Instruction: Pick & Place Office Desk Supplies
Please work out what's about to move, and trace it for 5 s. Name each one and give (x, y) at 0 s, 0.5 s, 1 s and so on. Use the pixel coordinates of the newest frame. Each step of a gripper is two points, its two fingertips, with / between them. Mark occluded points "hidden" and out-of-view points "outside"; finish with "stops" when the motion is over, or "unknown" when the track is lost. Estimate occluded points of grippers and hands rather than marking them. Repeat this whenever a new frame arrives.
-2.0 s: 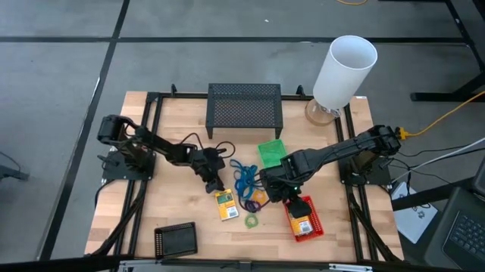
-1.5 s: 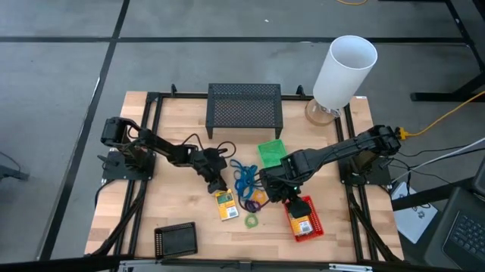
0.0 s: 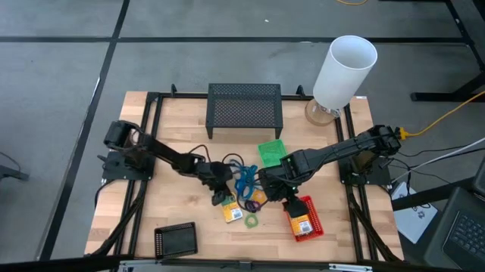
yellow crayon box: (231, 208) (240, 187) (241, 179) (241, 179) (242, 174) (242, 173) hidden hidden hidden hidden (299, 218)
robot's left gripper: (232, 196)/(232, 196) (233, 178)/(233, 178) (233, 176)/(233, 176) (233, 180)/(233, 180) (236, 177)/(236, 177) (235, 176)/(235, 177) (221, 153)/(222, 161) (208, 158)/(209, 165) (210, 171)/(210, 177) (210, 180)/(208, 186) (210, 180)/(208, 187)
robot's right gripper: (285, 211)/(280, 202) (256, 208)/(251, 198) (242, 190)/(240, 179) (239, 182)/(238, 171) (238, 182)/(237, 171) (237, 176)/(237, 175) (250, 165)/(250, 163) (285, 145)/(286, 144) (299, 186)/(300, 185) (293, 217)/(295, 217) (298, 214)/(300, 214)

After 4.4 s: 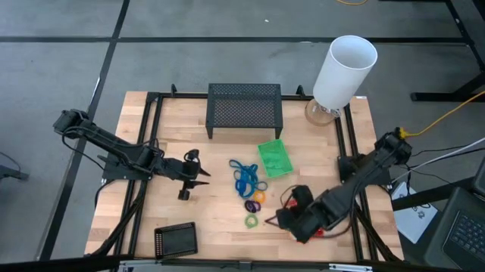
robot's left gripper: (210, 178)/(208, 185) (210, 180)/(208, 187) (210, 182)/(208, 188) (210, 182)/(208, 189) (209, 184)/(207, 190) (211, 184)/(208, 191) (216, 174)/(215, 181) (221, 165)/(221, 171) (231, 153)/(232, 159) (232, 140)/(233, 146) (230, 137)/(231, 143)
robot's right gripper: (292, 216)/(294, 216) (297, 215)/(299, 215) (298, 214)/(300, 214) (295, 218)/(296, 218) (291, 220)/(303, 215) (294, 203)/(310, 198) (267, 175)/(280, 165) (258, 156)/(269, 150) (248, 155)/(258, 150) (253, 134)/(264, 129) (259, 136)/(268, 132)

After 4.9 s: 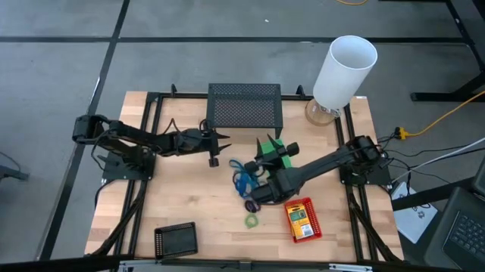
robot's left gripper: (231, 137)/(232, 144) (226, 137)/(227, 143) (225, 141)/(226, 148) (224, 145)/(225, 152) (219, 135)/(221, 141) (212, 149)/(214, 155) (214, 151)/(215, 157) (214, 144)/(214, 151) (206, 146)/(206, 153) (198, 147)/(198, 153) (197, 147)/(198, 153)
robot's right gripper: (258, 138)/(268, 134) (256, 131)/(265, 128) (206, 160)/(210, 151) (235, 152)/(241, 144) (240, 133)/(246, 127) (242, 143)/(248, 136) (230, 161)/(233, 152) (228, 157)/(231, 149) (233, 153)/(235, 147) (231, 158)/(234, 153) (230, 162)/(232, 156)

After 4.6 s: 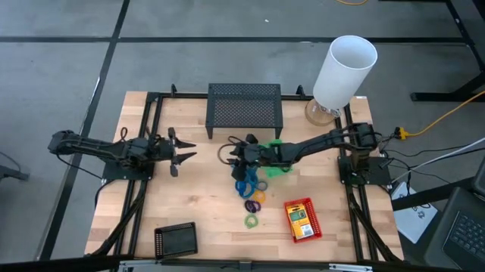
large blue rubber band: (243, 172) (243, 172) (243, 172) (243, 172) (243, 170) (249, 165) (258, 159) (271, 156) hidden hidden hidden
robot's right gripper: (228, 159)/(230, 153) (231, 163)/(233, 158) (233, 166)/(235, 161) (233, 160)/(233, 160) (222, 155)/(222, 155) (256, 140)/(256, 140) (273, 144)/(273, 144) (274, 139)/(274, 139) (280, 145)/(280, 145) (282, 148)/(284, 147) (278, 150)/(284, 144)

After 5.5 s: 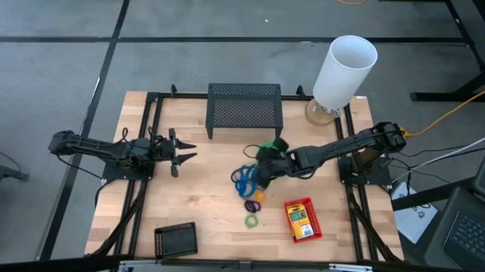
robot's right gripper: (256, 163)/(260, 156) (245, 169)/(248, 164) (240, 169)/(244, 163) (243, 172)/(246, 166) (233, 182)/(235, 176) (240, 197)/(241, 190) (248, 195)/(250, 188) (249, 198)/(250, 191) (244, 199)/(245, 192) (248, 198)/(249, 191) (250, 197)/(251, 191)

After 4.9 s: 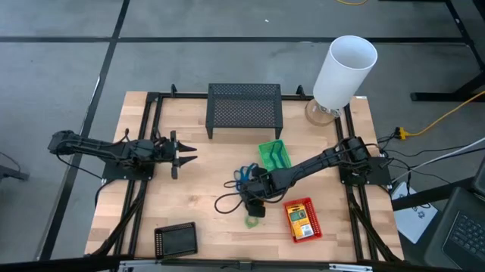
large blue rubber band: (246, 180) (242, 180) (222, 193) (212, 217) (210, 222) stops
small blue ring: (241, 186) hidden (222, 187) (216, 187) stops
grey-blue rubber band: (251, 180) (251, 180) hidden hidden hidden hidden hidden (251, 178) (251, 178) hidden (251, 147)
robot's right gripper: (250, 198)/(251, 191) (249, 192)/(250, 191) (219, 198)/(219, 193) (225, 191)/(226, 185) (235, 184)/(238, 178) (234, 186)/(236, 180) (236, 171)/(240, 164) (240, 174)/(243, 168) (242, 173)/(245, 167) (242, 162)/(242, 162) (267, 136)/(267, 136)

